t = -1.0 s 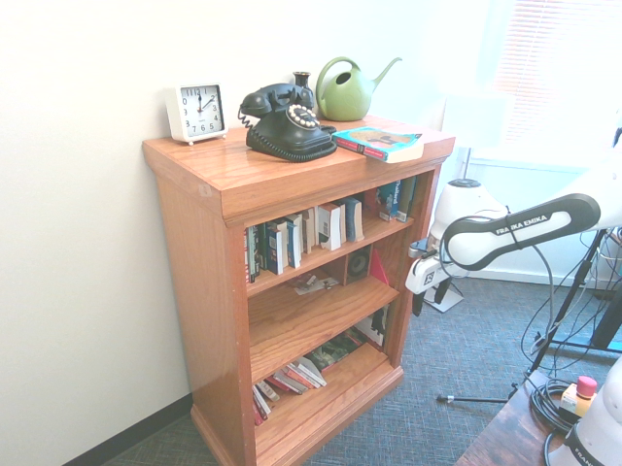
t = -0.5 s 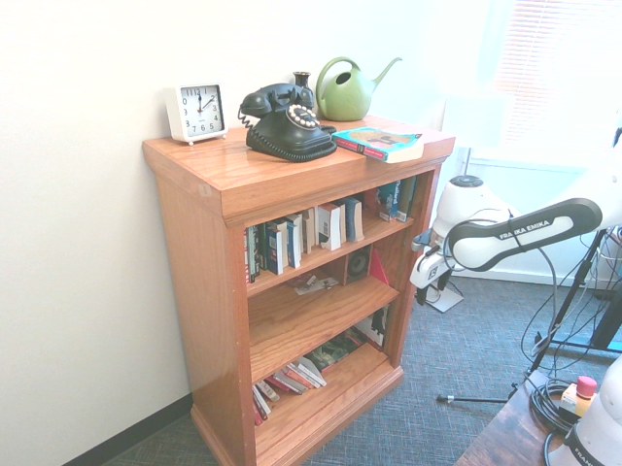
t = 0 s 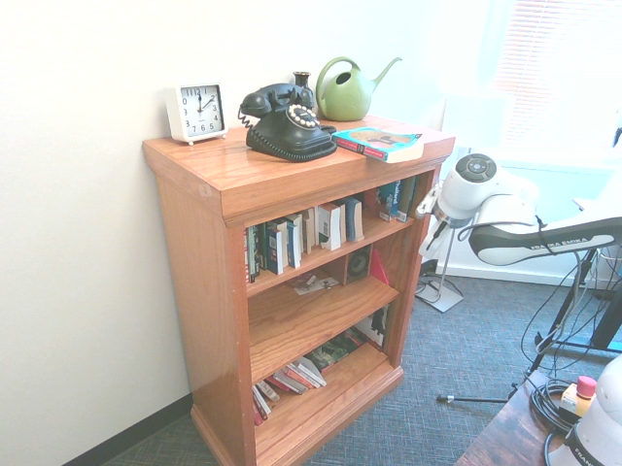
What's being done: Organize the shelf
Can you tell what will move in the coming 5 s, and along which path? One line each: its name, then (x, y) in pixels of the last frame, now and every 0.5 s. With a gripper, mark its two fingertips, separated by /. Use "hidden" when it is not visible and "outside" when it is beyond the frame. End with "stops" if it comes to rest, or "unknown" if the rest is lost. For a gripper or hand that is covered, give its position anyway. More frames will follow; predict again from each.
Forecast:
teal and red paperback book: (378, 144) (378, 144) (378, 144) (378, 144) (378, 144) (378, 144) (378, 144) (378, 144) (378, 143) (382, 138) (409, 132)
robot gripper: (419, 252)/(435, 232) (418, 207)/(433, 178) (420, 191)/(429, 160) (406, 176)/(412, 144) (383, 165)/(390, 134) (381, 162)/(387, 132) (382, 161)/(387, 132) (384, 157)/(387, 138) (384, 153)/(386, 141) (390, 148)/(393, 137) (414, 141)/(420, 130)

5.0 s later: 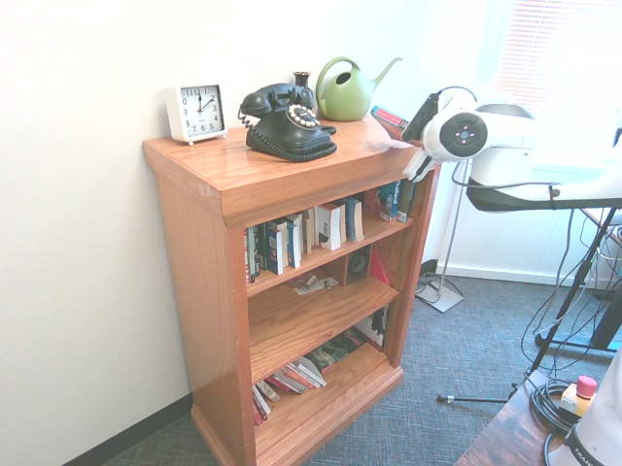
teal and red paperback book: (409, 132) (464, 152) (464, 195) (439, 210) (415, 222) (394, 221) (380, 222) (371, 220) (364, 218) stops
robot gripper: (414, 141)/(420, 130) (467, 159)/(473, 149) (466, 199)/(473, 191) (442, 214)/(449, 206) (418, 225)/(425, 218) (396, 224)/(403, 217) (382, 225)/(389, 218) (373, 223)/(379, 216) (364, 219)/(371, 212) (359, 216)/(367, 209) (354, 219)/(373, 206)

